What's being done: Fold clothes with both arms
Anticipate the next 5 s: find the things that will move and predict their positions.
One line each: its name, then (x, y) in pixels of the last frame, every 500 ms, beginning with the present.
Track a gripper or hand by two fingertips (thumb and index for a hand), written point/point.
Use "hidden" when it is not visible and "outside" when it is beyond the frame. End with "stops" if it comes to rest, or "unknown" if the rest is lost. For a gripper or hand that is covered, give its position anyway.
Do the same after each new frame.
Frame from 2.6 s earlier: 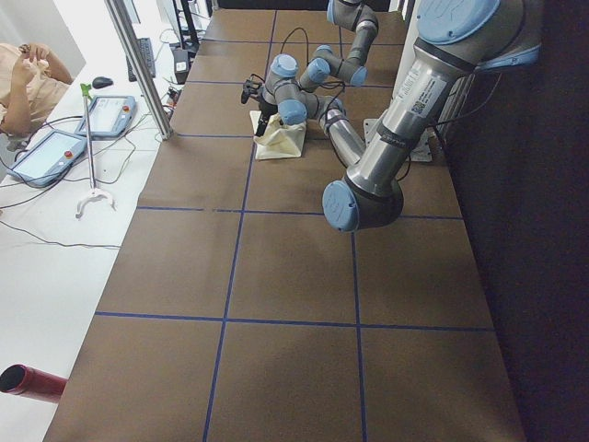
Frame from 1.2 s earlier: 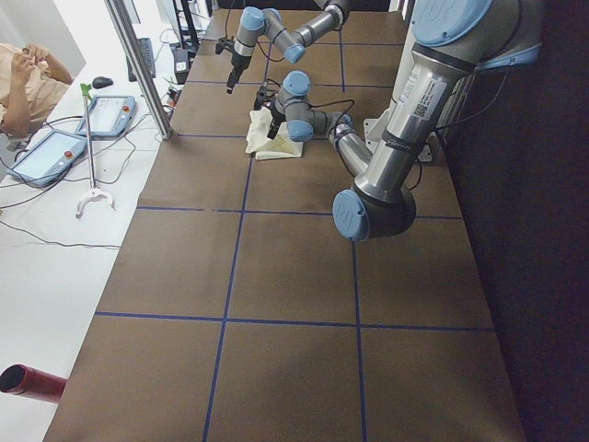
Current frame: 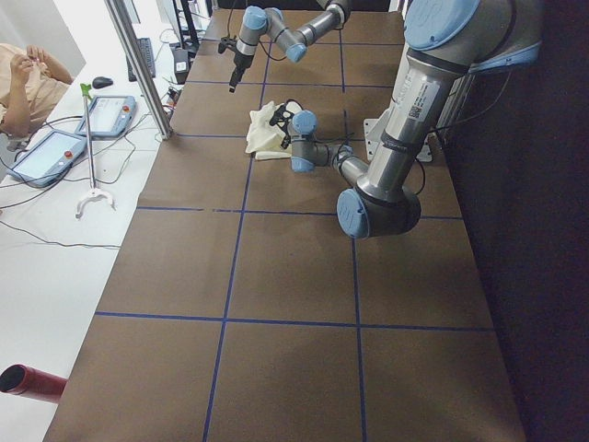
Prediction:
human hand on the right: (35, 58)/(28, 53) (33, 58)/(26, 53) (31, 57)/(23, 53) (29, 56)/(20, 52) (28, 54)/(21, 49) (28, 52)/(22, 46) (27, 51)/(21, 45) (26, 51)/(19, 46) (25, 51)/(17, 48) stops
robot's left gripper: (284, 143)/(295, 128) (290, 142)/(298, 130) (295, 141)/(300, 135) (300, 143)/(302, 140) (301, 146)/(301, 146) (302, 151)/(302, 151) (306, 148)/(307, 147) (309, 149)/(310, 149) (304, 153)/(315, 140) (301, 136)/(310, 116) (303, 143)/(311, 124)

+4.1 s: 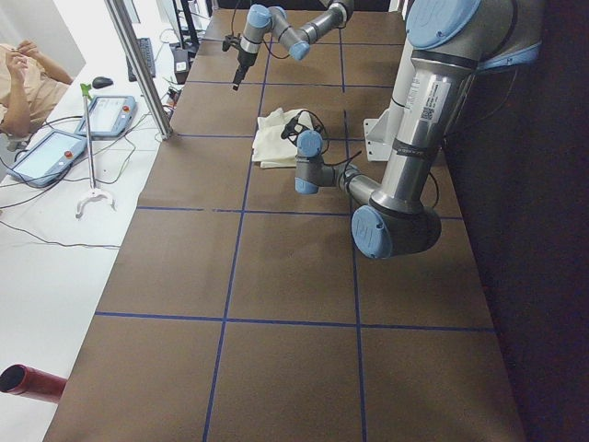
human hand on the left: (19, 59)/(15, 52) (21, 60)/(17, 54) (21, 61)/(17, 55) (20, 62)/(16, 56) (19, 63)/(15, 57) (17, 63)/(12, 57) (15, 64)/(9, 57) (13, 64)/(6, 57) stops
human hand on the right: (25, 52)/(17, 48) (24, 52)/(15, 48) (23, 52)/(15, 49) (24, 53)/(15, 51) (24, 54)/(15, 52) (20, 54)/(11, 51) (16, 54)/(7, 50) (12, 53)/(3, 48) (8, 45)/(1, 38) (5, 36)/(0, 27) (5, 35)/(0, 26)
robot's left gripper: (302, 151)/(315, 133) (301, 135)/(309, 116) (304, 146)/(311, 127) (305, 156)/(312, 137) (308, 159)/(316, 140) (302, 145)/(310, 126) (277, 147)/(288, 127) stops
robot's right gripper: (235, 90)/(241, 80) (236, 90)/(242, 80) (236, 90)/(242, 80) (236, 90)/(242, 80) (236, 90)/(242, 80) (237, 90)/(244, 81) (248, 104)/(254, 98) (266, 111)/(271, 106) (274, 113)/(279, 108) stops

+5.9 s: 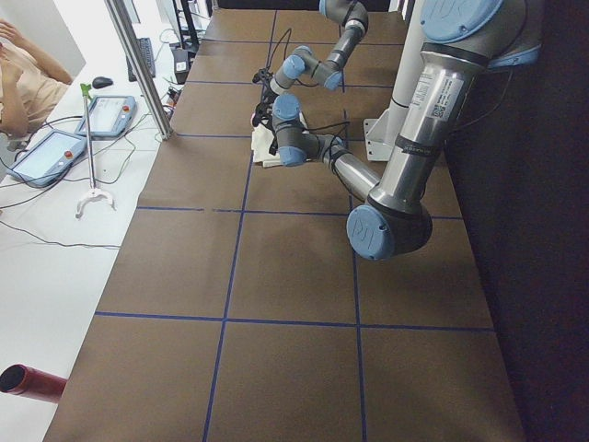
human hand on the right: (6, 35)/(0, 27) (5, 37)/(0, 29) (4, 39)/(0, 31) (4, 41)/(0, 33) (5, 42)/(0, 36) (5, 43)/(0, 38) (5, 44)/(0, 38) (5, 43)/(0, 38) (5, 41)/(0, 36) (6, 41)/(0, 35) (10, 46)/(3, 41)
robot's right gripper: (257, 114)/(257, 114) (248, 113)/(252, 108) (255, 110)/(260, 99) (270, 121)/(271, 108) (269, 125)/(271, 111) (267, 126)/(269, 112) (257, 119)/(258, 105) (259, 121)/(260, 107) (267, 127)/(267, 113) (260, 120)/(261, 107) (245, 93)/(247, 81)

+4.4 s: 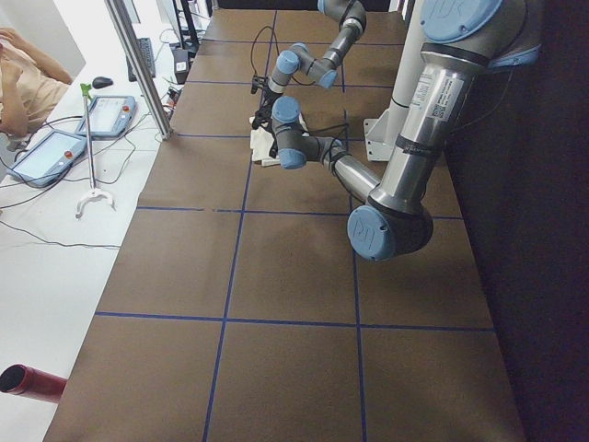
human hand on the left: (12, 64)/(3, 58) (13, 64)/(4, 58) (13, 63)/(5, 57) (14, 63)/(5, 57) (13, 64)/(5, 59) (13, 64)/(5, 60) (30, 76)/(27, 76) (53, 91)/(55, 95) (63, 97)/(68, 103) (60, 93)/(64, 98) (40, 80)/(40, 78)
human hand on the right: (6, 40)/(0, 34) (10, 45)/(3, 40) (14, 50)/(5, 46) (17, 54)/(8, 51) (19, 56)/(12, 54) (22, 58)/(15, 56) stops
robot's left gripper: (275, 153)/(285, 134) (272, 154)/(282, 134) (247, 164)/(259, 146) (213, 183)/(231, 167) (188, 205)/(211, 190) (179, 237)/(202, 218) (178, 287)/(198, 261) (194, 322)/(210, 292) (202, 318)/(216, 287) stops
robot's right gripper: (262, 123)/(263, 109) (246, 99)/(248, 87) (251, 62)/(249, 49) (262, 37)/(259, 25) (277, 23)/(276, 13) (286, 18)/(287, 9) (295, 20)/(297, 11) (300, 16)/(302, 7) (294, 8)/(297, 0) stops

